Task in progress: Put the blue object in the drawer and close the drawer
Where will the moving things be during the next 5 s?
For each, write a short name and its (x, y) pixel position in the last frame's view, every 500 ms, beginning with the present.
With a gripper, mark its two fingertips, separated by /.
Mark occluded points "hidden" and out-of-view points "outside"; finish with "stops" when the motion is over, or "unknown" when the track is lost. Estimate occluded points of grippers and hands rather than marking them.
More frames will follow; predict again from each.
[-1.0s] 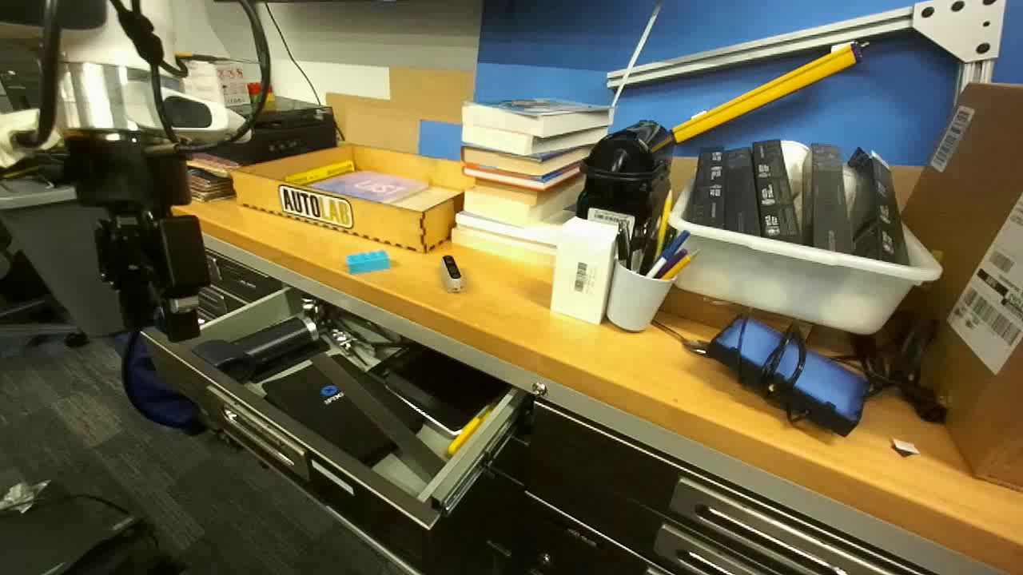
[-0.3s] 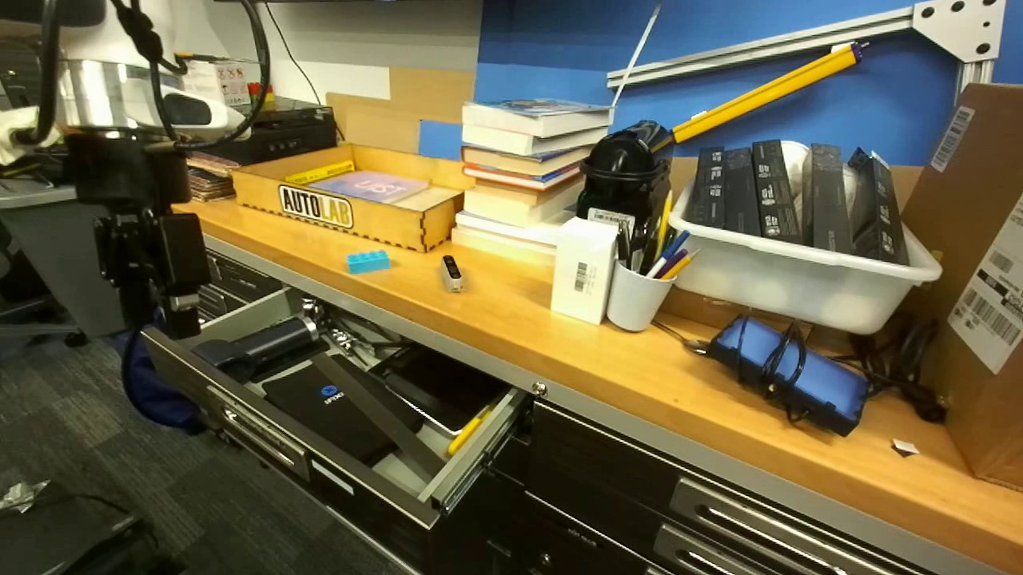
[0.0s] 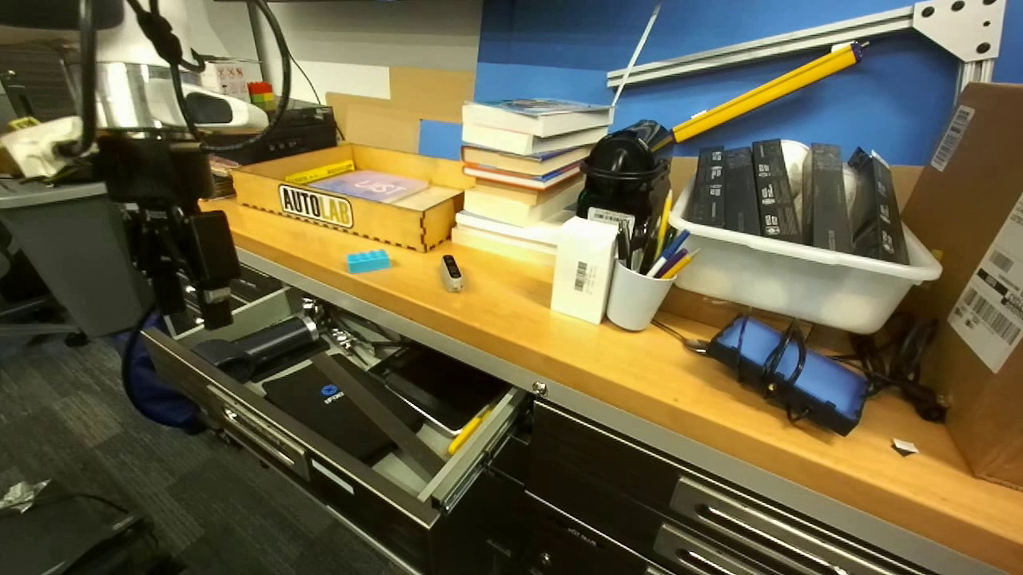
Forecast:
blue toy brick: (368, 262) (368, 262) (368, 262) (368, 262) (368, 262) (367, 264) (361, 272) (317, 318) (318, 379) stops
gripper: (219, 325)/(176, 314) (328, 260)/(279, 251) (370, 243)/(325, 232) (385, 255)/(343, 241) (384, 269)/(344, 252) (385, 275)/(363, 264) (375, 278)/(361, 271) (330, 324)/(318, 315) (322, 363)/(309, 344) (289, 399)/(265, 372) (255, 442)/(219, 408)

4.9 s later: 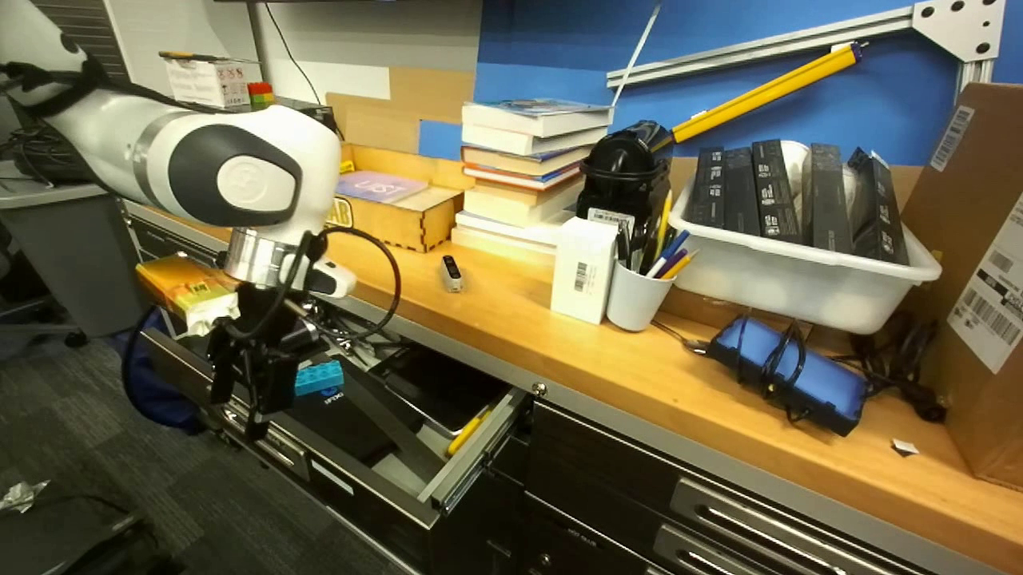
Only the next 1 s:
blue toy brick: (318, 379) (321, 379) (366, 349)
black drawer with metal handle: (332, 406) (335, 404) (377, 389)
gripper: (255, 437)/(221, 404) (263, 477)/(218, 446) (300, 442)/(275, 406)

